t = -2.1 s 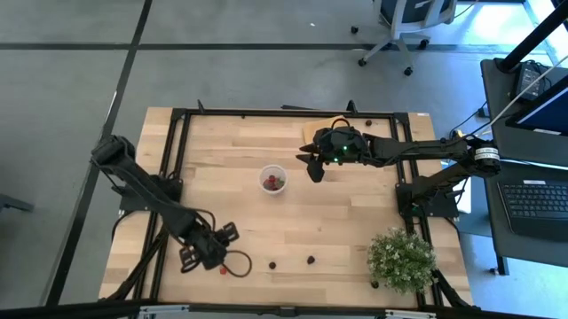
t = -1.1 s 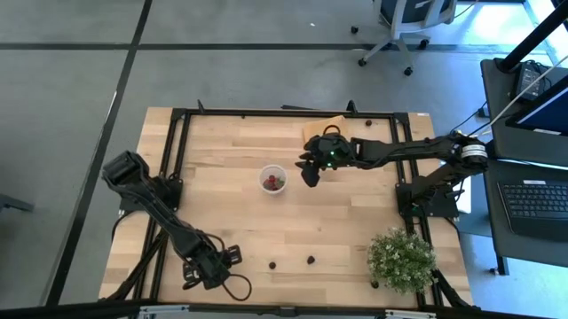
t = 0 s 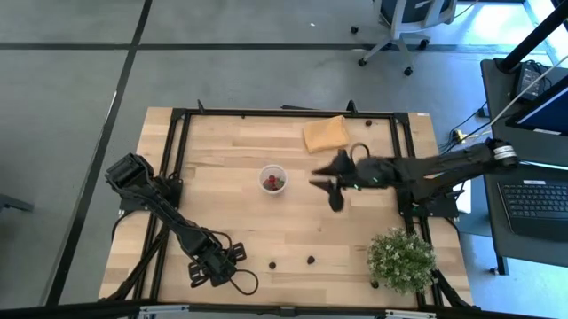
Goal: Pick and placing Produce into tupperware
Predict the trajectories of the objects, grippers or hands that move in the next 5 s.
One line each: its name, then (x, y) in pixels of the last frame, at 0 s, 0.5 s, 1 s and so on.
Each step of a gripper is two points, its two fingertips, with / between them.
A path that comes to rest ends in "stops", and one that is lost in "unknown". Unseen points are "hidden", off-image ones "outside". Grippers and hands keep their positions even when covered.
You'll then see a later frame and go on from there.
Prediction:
robot's left gripper: (231, 267)/(222, 271) (233, 266)/(223, 270) (233, 266)/(224, 271) (230, 270)/(223, 274) (230, 271)/(225, 274) (242, 255)/(238, 259) (266, 206)/(265, 212) (270, 177)/(271, 182) stops
robot's right gripper: (309, 182)/(311, 173) (316, 230)/(315, 220) (310, 239)/(309, 229) (310, 239)/(309, 229) (310, 239)/(309, 229) (310, 239)/(309, 229) (309, 237)/(308, 228) stops

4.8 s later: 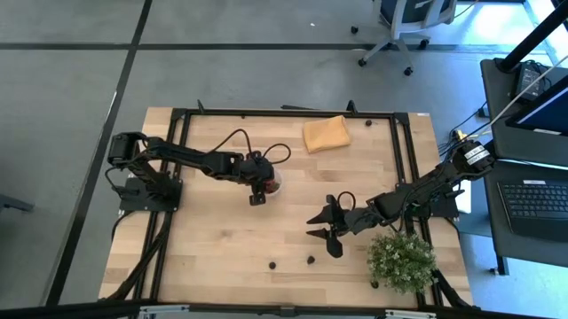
robot's left gripper: (270, 178)/(270, 184) (281, 173)/(282, 181) (281, 198)/(280, 207) (276, 216)/(274, 225) (270, 222)/(268, 232) (270, 217)/(270, 226) stops
robot's right gripper: (307, 233)/(307, 224) (306, 234)/(306, 224) (305, 235)/(304, 223) (303, 245)/(300, 225) (311, 255)/(305, 237) (313, 266)/(305, 249) (315, 268)/(308, 252) (313, 264)/(309, 256) stops

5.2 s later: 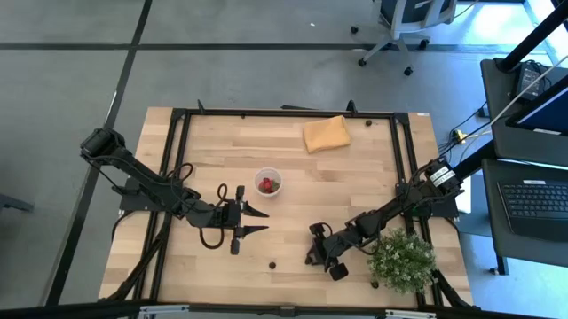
blackberry: (308, 261) (308, 261) (308, 261) (308, 260) (304, 250) (289, 216) hidden hidden hidden hidden hidden
robot's left gripper: (270, 217)/(269, 226) (270, 217)/(269, 226) (270, 217)/(269, 226) (270, 217)/(269, 226) (270, 217)/(269, 226) (264, 204)/(264, 212) (247, 186)/(248, 194) stops
robot's right gripper: (312, 266)/(308, 256) (311, 268)/(305, 256) (310, 269)/(304, 256) (309, 266)/(305, 257) (307, 261)/(305, 254) (280, 209)/(280, 202) (266, 180)/(267, 174) (267, 183)/(269, 178) (271, 184)/(273, 179) (271, 185)/(272, 178) (266, 207)/(265, 197)

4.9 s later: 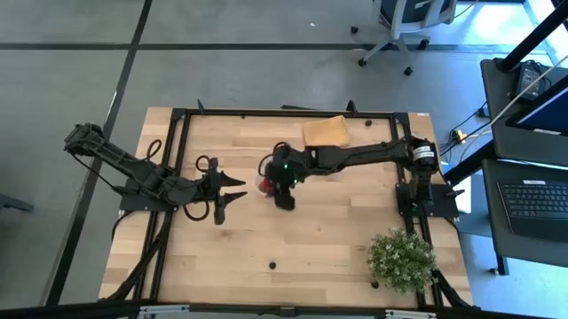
robot's left gripper: (246, 183)/(247, 192) (247, 196)/(247, 205) (275, 232)/(273, 241) (295, 245)/(292, 258) (295, 251)/(291, 265) (282, 259)/(278, 274) (281, 264)/(278, 278) (278, 263)/(276, 276) (275, 265)/(274, 271) (277, 264)/(276, 270) (282, 227)/(283, 231)
robot's right gripper: (267, 198)/(266, 189) (280, 220)/(277, 209) (310, 214)/(308, 204) (319, 213)/(318, 203) stops

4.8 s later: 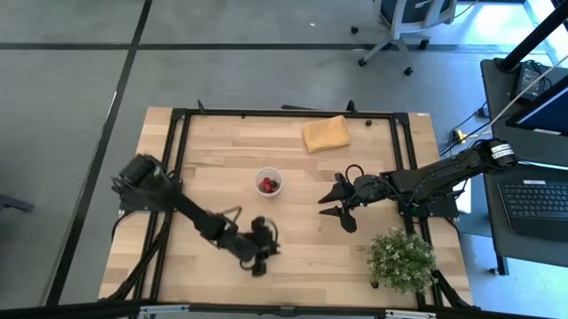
robot's left gripper: (280, 247)/(281, 253) (277, 198)/(279, 202) (269, 176)/(271, 179) (267, 181)/(270, 184) (269, 182)/(271, 185) (277, 175)/(282, 183) (286, 171)/(287, 183) (294, 210)/(292, 224) (296, 220)/(296, 235) (295, 196)/(297, 209) (285, 162)/(287, 174)
robot's right gripper: (319, 213)/(318, 204) (319, 211)/(318, 202) (318, 209)/(318, 199) (318, 207)/(318, 197) (318, 207)/(318, 198) (318, 207)/(318, 198) (317, 207)/(317, 197) (315, 206)/(314, 196) (319, 191)/(321, 183) (354, 138)/(362, 135) (360, 123)/(369, 122)

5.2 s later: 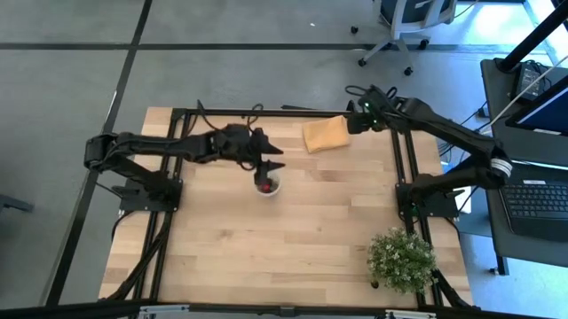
robot's left gripper: (283, 153)/(285, 165) (280, 141)/(281, 152) (280, 141)/(281, 152) (279, 143)/(279, 154) (275, 133)/(277, 144) (274, 130)/(276, 140) (273, 128)/(275, 138) stops
robot's right gripper: (361, 123)/(370, 121) (355, 124)/(372, 124) (346, 127)/(366, 127) (357, 118)/(377, 121) (359, 112)/(378, 117) (355, 114)/(374, 120) (363, 113)/(380, 121) (360, 121)/(377, 125) stops

